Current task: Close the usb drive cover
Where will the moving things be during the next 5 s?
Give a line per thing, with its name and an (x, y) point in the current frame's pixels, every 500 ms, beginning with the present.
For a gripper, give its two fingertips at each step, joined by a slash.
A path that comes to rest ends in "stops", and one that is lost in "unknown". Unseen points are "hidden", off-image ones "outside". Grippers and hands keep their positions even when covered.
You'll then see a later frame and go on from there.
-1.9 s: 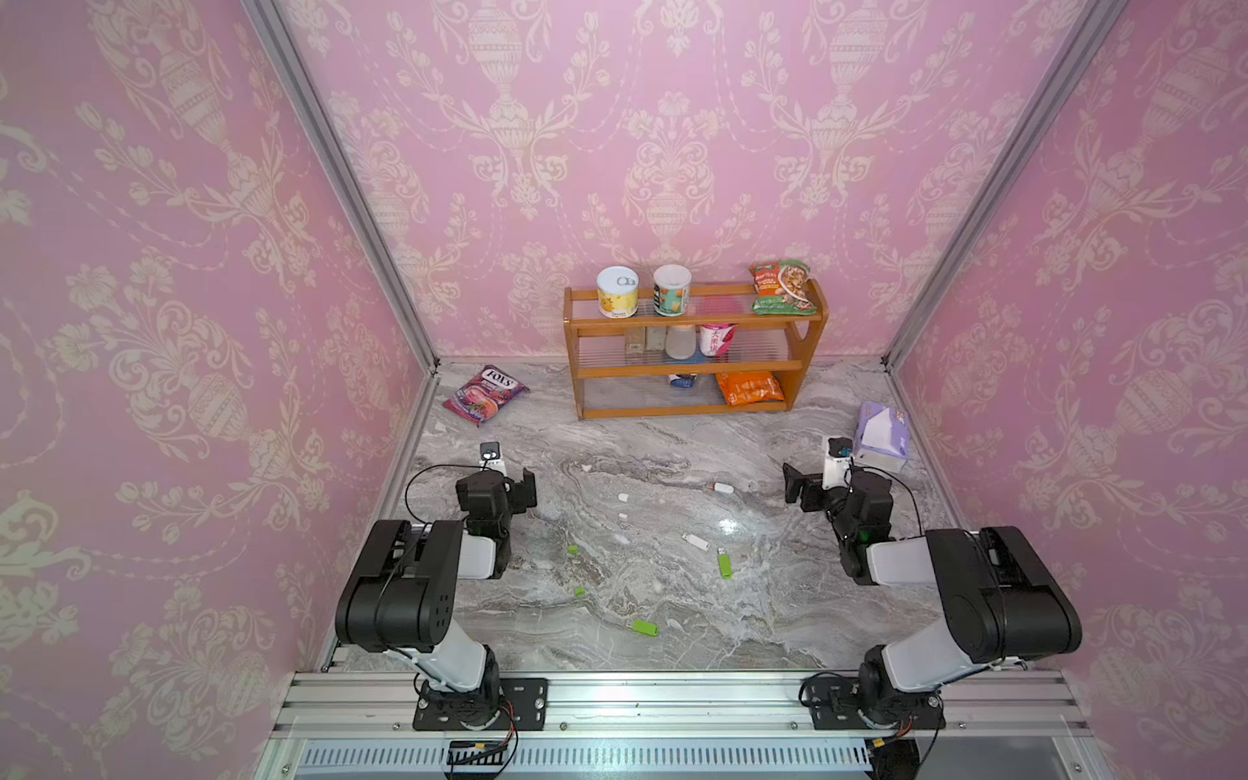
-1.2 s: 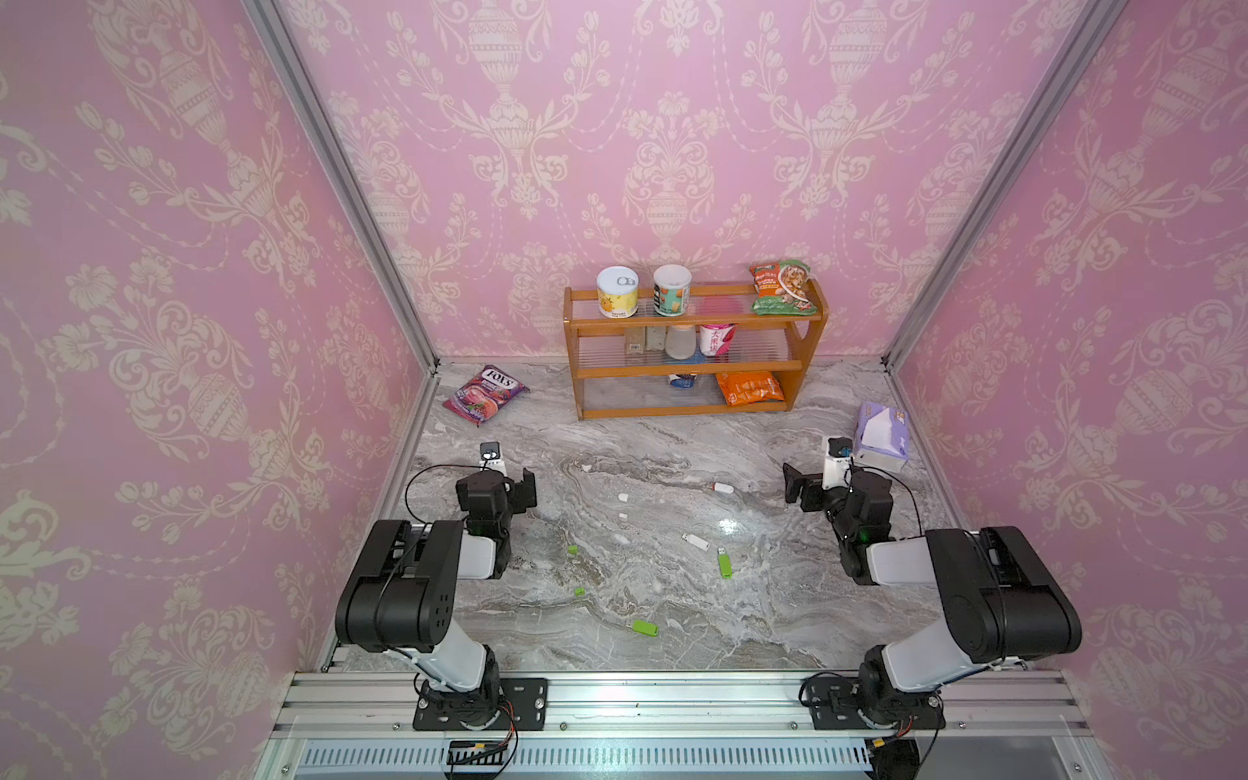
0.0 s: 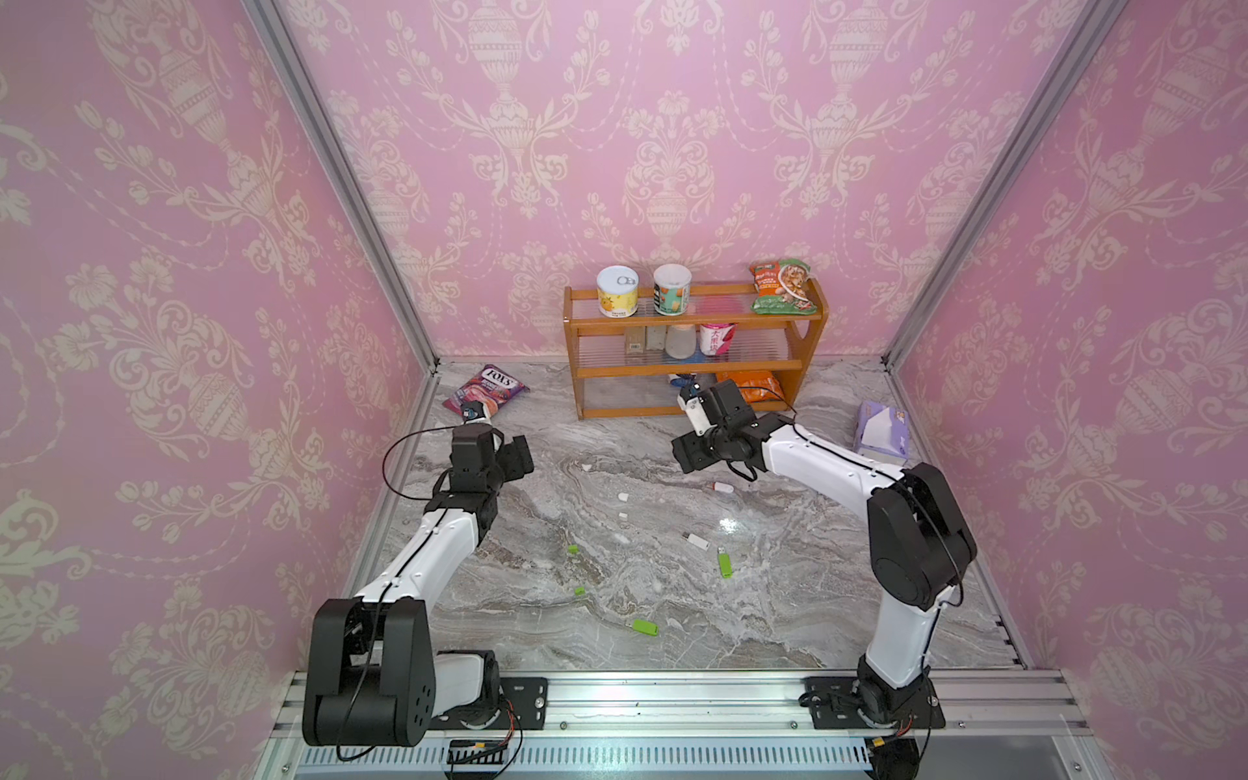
robot's left gripper: (480, 452)/(522, 441) (515, 435)/(549, 419) (516, 449)/(535, 421) (514, 462)/(529, 431) (516, 460)/(529, 428) (518, 467)/(531, 435) (519, 471)/(532, 438) (519, 471)/(532, 438) (519, 471)/(532, 438) (550, 480)/(564, 451) (589, 468)/(599, 447)
robot's right gripper: (675, 454)/(710, 438) (633, 485)/(653, 463) (620, 505)/(630, 480) (620, 501)/(628, 477) (626, 506)/(632, 486) (623, 504)/(629, 486) (625, 507)/(630, 491) (624, 507)/(628, 493) (626, 501)/(628, 496) (633, 508)/(635, 503) (629, 497)/(631, 493)

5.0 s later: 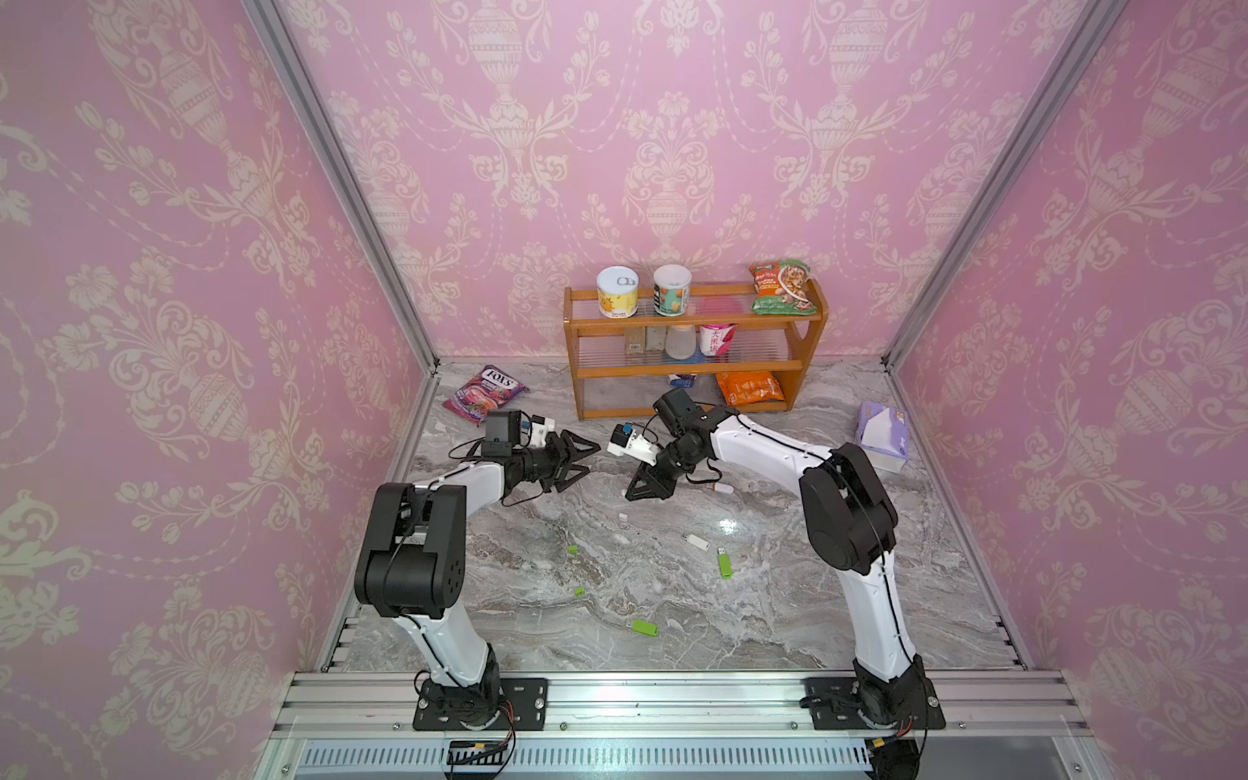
white usb cap: (626, 497) (630, 492) (637, 488) (641, 489) (643, 489) (646, 488) (643, 477) (638, 474) stops
robot's left gripper: (589, 468)/(599, 447) (619, 478)/(628, 462) (636, 487)/(646, 473) (641, 488)/(647, 480) (643, 486)/(645, 483) (646, 486)/(647, 485) (637, 473)/(638, 471) stops
robot's right gripper: (629, 497)/(631, 493) (632, 493)/(634, 489) (641, 488)/(643, 483) (644, 493)/(646, 488) (644, 489)/(646, 484) (645, 492)/(651, 476) (693, 488)/(704, 471) (714, 483)/(725, 468) (720, 493)/(729, 480) stops

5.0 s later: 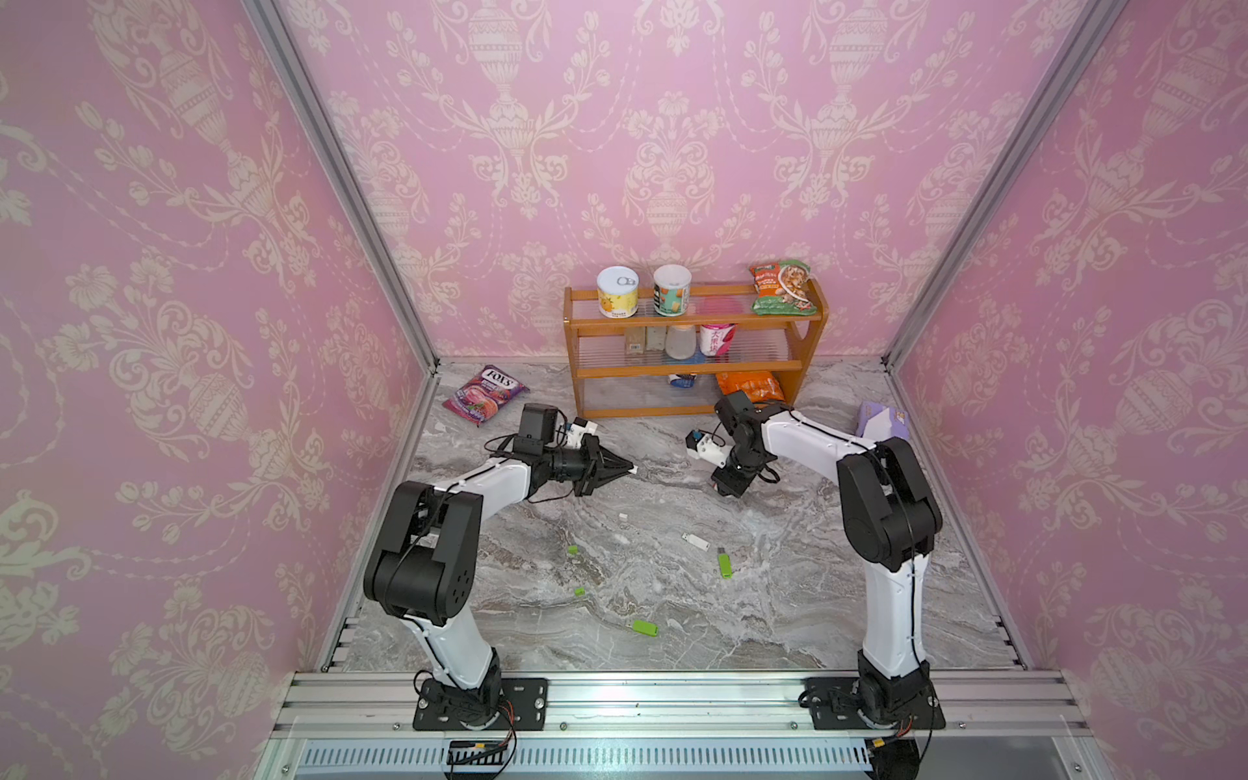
white usb cap: (634, 470) (639, 468) (653, 472) (661, 478) (661, 480) (661, 480) (661, 480) (661, 479) (663, 477) stops
white usb drive: (723, 487) (711, 494) (688, 482) (679, 493) (674, 491) (674, 491) (673, 491) (675, 491) (675, 487) stops
robot's left gripper: (630, 468)/(631, 466) (631, 465)/(632, 464) (652, 470)/(653, 469) (657, 478)/(659, 477) (657, 478)/(659, 476) (657, 477)/(659, 476) (657, 477)/(659, 476) (658, 477)/(659, 476) (661, 478)/(662, 477) (664, 472)/(665, 471) (665, 468)/(667, 467)
robot's right gripper: (723, 493)/(727, 488) (709, 497)/(712, 492) (691, 490)/(693, 484) (685, 501)/(688, 494) (678, 499)/(680, 493) (677, 500)/(680, 494) (679, 499)/(681, 492) (678, 496)/(681, 489) (678, 494)/(681, 487) (679, 488)/(683, 481) (678, 484)/(683, 477)

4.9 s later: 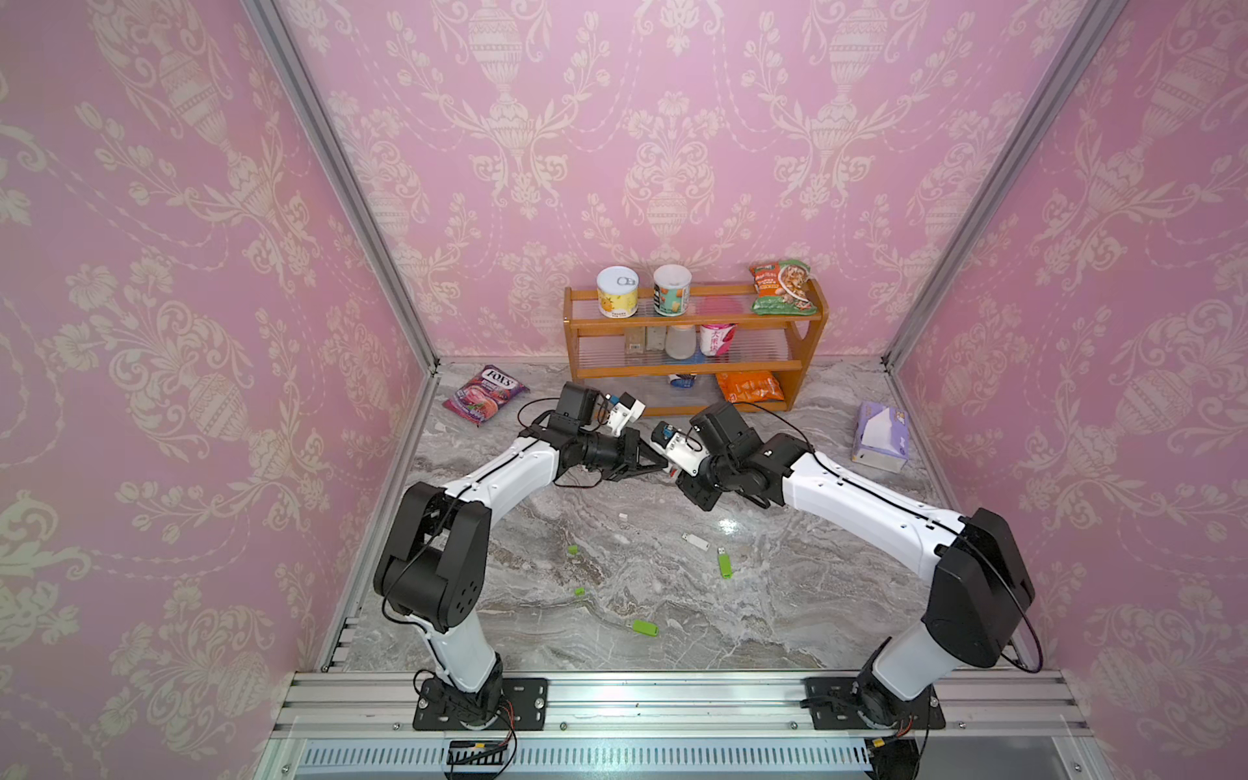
robot's left gripper: (666, 466)/(667, 465) (670, 475)/(672, 474) (676, 480)/(677, 479) (646, 456)/(648, 455) (638, 457)/(640, 456) (647, 467)/(649, 466) (651, 469)/(652, 468) (650, 469)/(652, 468) (651, 469)/(652, 468) (655, 473)/(656, 472) (664, 486)/(666, 485)

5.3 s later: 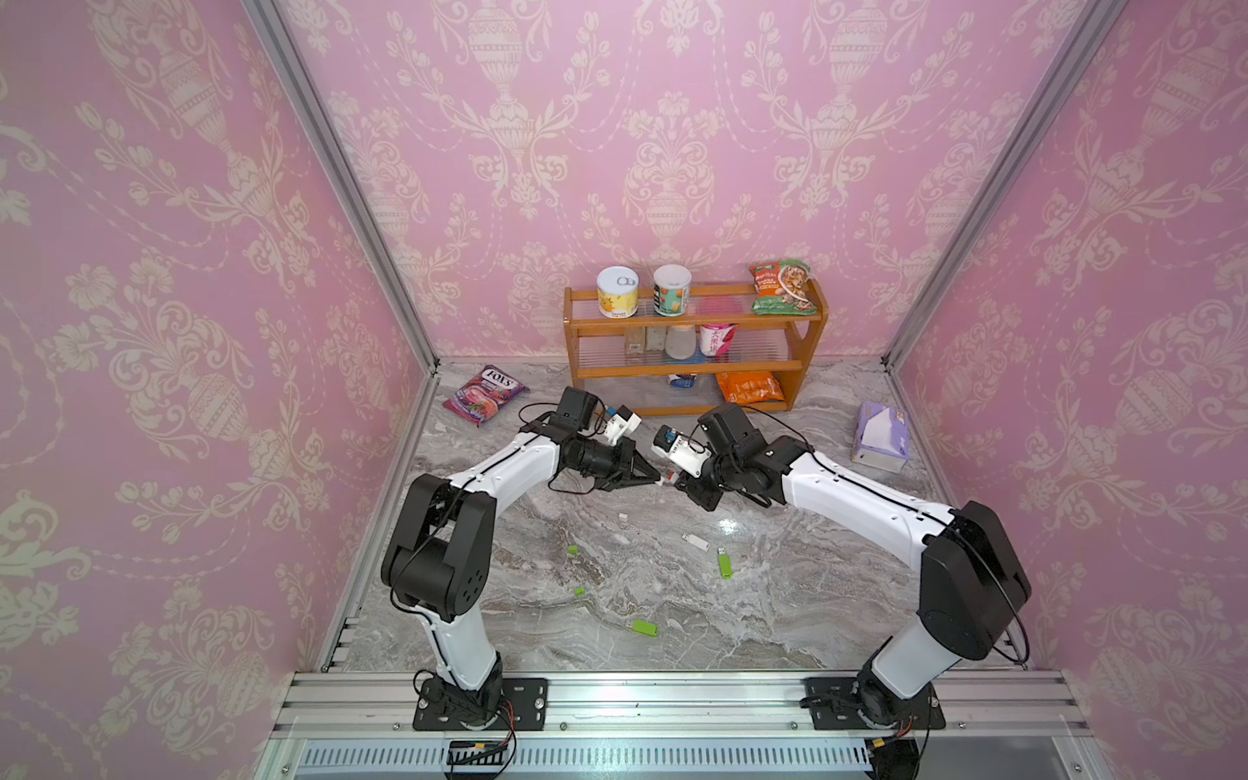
white usb cap: (661, 480) (655, 470) (655, 470) (655, 470) (658, 471) (672, 474) (678, 477) (686, 480) stops
white usb drive: (675, 480) (671, 482) (667, 484) (665, 482) (667, 482) (678, 482) (684, 484) (692, 487) (697, 488) stops
robot's left gripper: (656, 478)/(658, 477) (651, 470)/(653, 469) (651, 469)/(653, 468) (652, 469)/(653, 468) (656, 474)/(658, 473) (669, 472)/(671, 472) (676, 477)/(678, 476) (685, 483)/(688, 483) stops

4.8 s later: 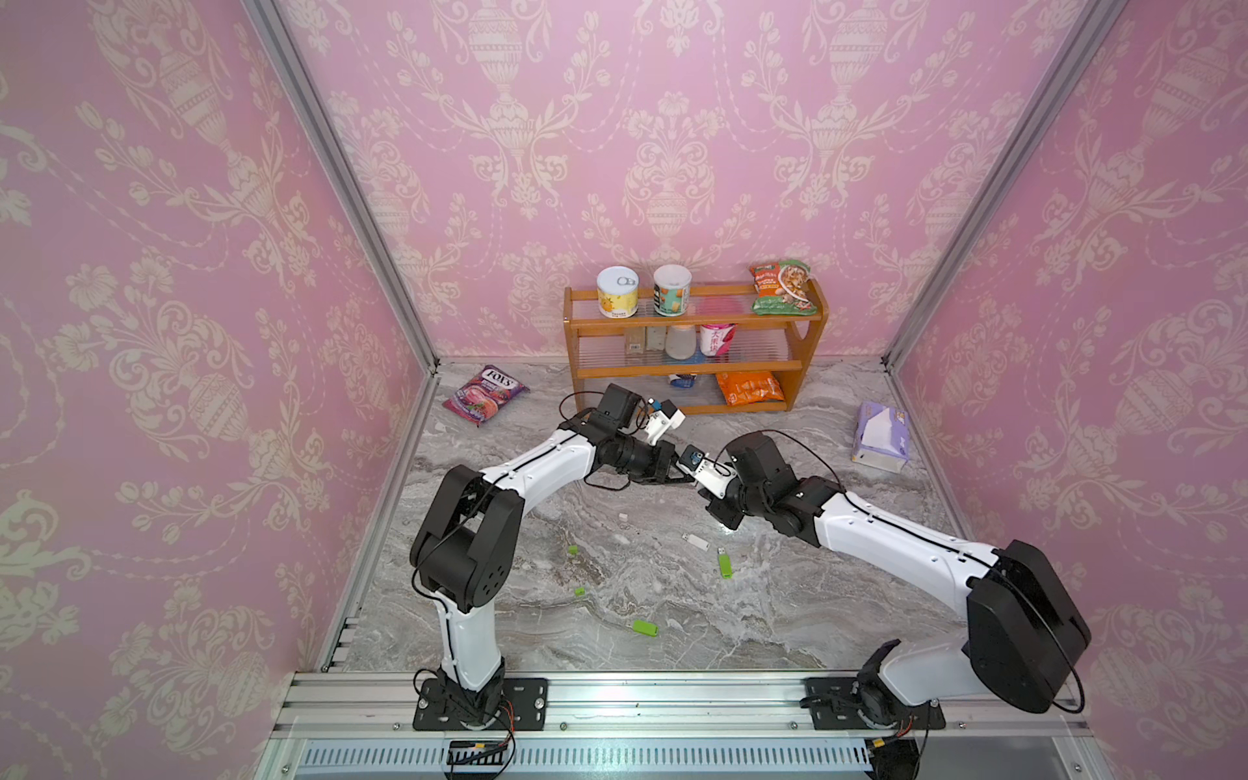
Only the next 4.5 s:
robot's left gripper: (694, 481)/(696, 481) (692, 484)/(694, 484) (690, 493)/(695, 493) (689, 488)/(695, 488) (640, 466)/(648, 464) (580, 451)/(591, 449) (572, 447)/(583, 444) (575, 447)/(585, 444) (578, 445)/(588, 442) (579, 460)/(592, 452)
robot's right gripper: (699, 490)/(703, 483) (696, 493)/(701, 486) (693, 488)/(697, 481) (673, 449)/(677, 442) (683, 455)/(688, 449) (670, 448)/(674, 443) (687, 474)/(690, 469) (710, 475)/(716, 473) (707, 480)/(730, 470) (695, 499)/(714, 483)

